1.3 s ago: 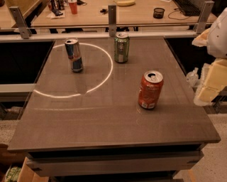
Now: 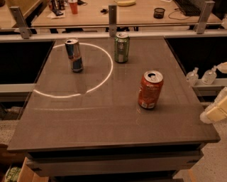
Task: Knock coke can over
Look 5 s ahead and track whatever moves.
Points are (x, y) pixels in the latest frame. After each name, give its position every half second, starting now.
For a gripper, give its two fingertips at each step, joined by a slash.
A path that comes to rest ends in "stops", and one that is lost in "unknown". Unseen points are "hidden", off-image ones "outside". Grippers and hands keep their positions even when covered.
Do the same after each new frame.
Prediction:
red coke can: (150, 90) (150, 90) (150, 90) (150, 90) (150, 90) (150, 90) (150, 90) (150, 90) (150, 87) (150, 82) (150, 77)
robot gripper: (217, 67)/(202, 118) (215, 75)/(203, 126) (205, 73)/(203, 132) (196, 70)/(202, 136) (194, 71)/(194, 133) (183, 69)/(179, 124) (168, 69)/(165, 118) (154, 71)/(152, 118) (146, 71)/(145, 110) (142, 70)/(141, 99) (137, 69)/(137, 89)

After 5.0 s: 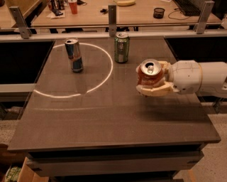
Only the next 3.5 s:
red coke can: (150, 77) (149, 71) (148, 64) (148, 64) (149, 77) (149, 88) (146, 96) (144, 101)
robot gripper: (137, 69)/(137, 89) (135, 64)/(141, 84) (132, 58)/(145, 80) (132, 59)/(150, 81) (133, 75)/(154, 91) (134, 85)/(155, 99) (133, 93)/(154, 105) (131, 98)/(153, 108)

